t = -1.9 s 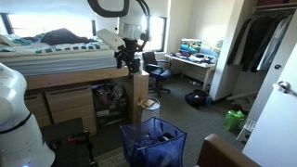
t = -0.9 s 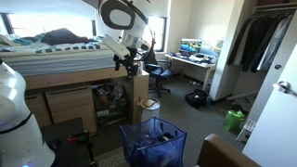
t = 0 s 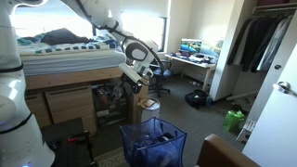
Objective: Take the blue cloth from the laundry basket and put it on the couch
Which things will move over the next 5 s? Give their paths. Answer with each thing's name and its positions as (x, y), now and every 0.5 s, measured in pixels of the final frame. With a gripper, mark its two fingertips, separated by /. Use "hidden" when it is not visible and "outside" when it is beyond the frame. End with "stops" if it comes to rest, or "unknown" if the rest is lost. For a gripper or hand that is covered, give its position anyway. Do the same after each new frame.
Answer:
gripper: (131, 96)/(122, 88) (141, 107)/(132, 100) (146, 111)/(138, 104) (147, 112)/(139, 105) (146, 121)/(139, 113) (146, 131)/(140, 123) (144, 136)/(139, 128) (147, 137)/(142, 128) (154, 142)/(149, 134) (155, 147)/(150, 139) (155, 150)/(152, 144)

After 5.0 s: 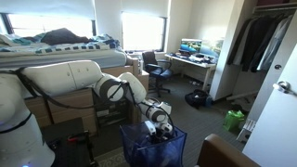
blue cloth: (150, 145) (151, 145) (151, 142) (152, 138) (151, 133) (151, 133) (151, 133) (150, 131) (150, 128) (153, 125) (154, 123)
gripper: (155, 150)/(152, 144) (155, 146)/(154, 145) (155, 137)/(155, 137) (154, 128)/(153, 128) (150, 119)/(150, 119) (150, 120)/(149, 119) (149, 120)/(148, 119) (147, 115)/(147, 115) (149, 111)/(149, 110) (153, 106)/(153, 106) (154, 102)/(154, 102)

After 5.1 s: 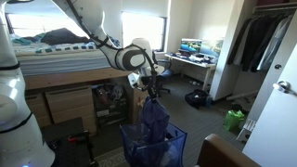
blue cloth: (154, 122) (153, 122) (152, 122) (154, 118) (164, 110) (178, 124) (194, 141) (197, 161) hidden hidden hidden
gripper: (154, 102)/(154, 102) (152, 101)/(152, 100) (151, 101)/(151, 100) (153, 96)/(153, 95) (163, 71)/(163, 71) (178, 77)/(178, 76) (198, 112)/(199, 110) outside/(217, 165) outside outside outside

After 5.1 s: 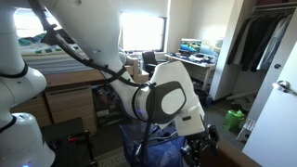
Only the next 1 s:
gripper: outside/(216, 156) (182, 131)/(190, 115) (164, 111)/(167, 98)

